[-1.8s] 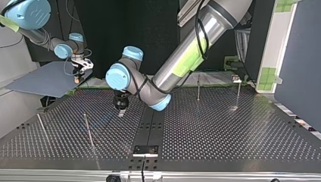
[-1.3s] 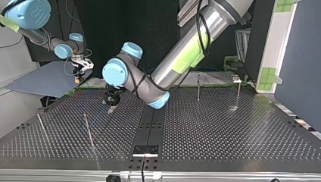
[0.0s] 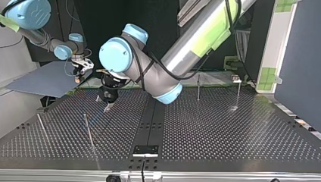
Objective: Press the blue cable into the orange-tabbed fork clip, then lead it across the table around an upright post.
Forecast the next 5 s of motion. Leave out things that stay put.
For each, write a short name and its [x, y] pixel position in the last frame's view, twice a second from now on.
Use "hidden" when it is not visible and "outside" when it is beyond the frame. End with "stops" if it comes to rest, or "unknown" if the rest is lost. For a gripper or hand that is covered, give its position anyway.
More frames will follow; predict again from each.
robot's left gripper: [103, 106] [97, 113] [104, 114] [107, 117] [110, 118] [109, 118] [101, 116] [101, 115] [109, 114] [115, 117] [116, 112]

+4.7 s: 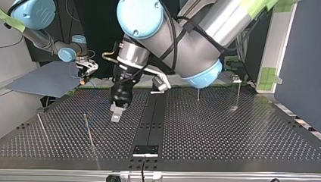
robot's left gripper: [115, 115] [117, 109] [127, 101] [134, 89] [141, 80] [148, 70] [157, 58] [166, 46] [172, 37] stops
robot's right gripper: [85, 81] [85, 81] [86, 82] [87, 82] [87, 82] [88, 82] [91, 83] stops

